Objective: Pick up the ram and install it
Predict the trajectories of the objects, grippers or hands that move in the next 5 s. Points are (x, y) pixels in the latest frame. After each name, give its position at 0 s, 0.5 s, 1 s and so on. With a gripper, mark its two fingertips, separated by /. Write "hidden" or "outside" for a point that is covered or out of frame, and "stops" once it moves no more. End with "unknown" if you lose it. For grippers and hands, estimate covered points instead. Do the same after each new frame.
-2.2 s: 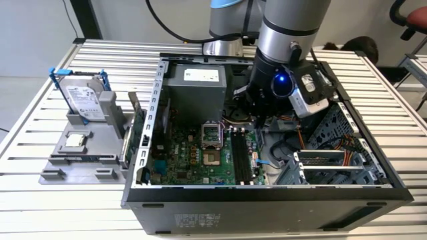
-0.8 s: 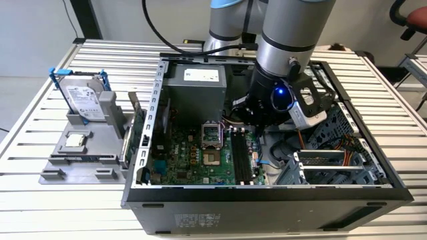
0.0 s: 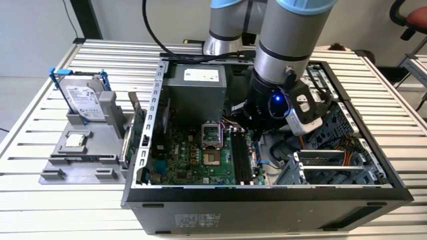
RAM stick: (256, 143) (254, 146) (253, 148) (252, 150) (252, 152) (252, 153) stops
gripper: (255, 138)/(255, 138) (253, 141)/(253, 141) (253, 143)/(253, 143) (252, 145)/(252, 145) (251, 148)/(251, 148) (251, 148)/(251, 148) (250, 149)/(250, 149) stops

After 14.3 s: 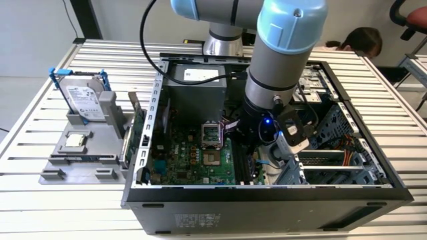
gripper: (248, 151)/(248, 151) (248, 152)/(248, 152) (248, 153)/(248, 153) (248, 153)/(248, 153) (248, 153)/(248, 153) (248, 153)/(248, 153) (248, 154)/(248, 154) (248, 154)/(248, 154) (267, 151)/(230, 151) (268, 149)/(231, 149) (270, 143)/(232, 143)

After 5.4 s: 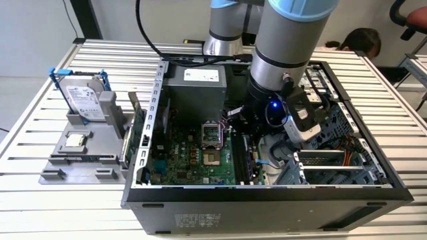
gripper: (273, 139)/(233, 139) (273, 138)/(233, 138) (252, 142)/(252, 142) stops

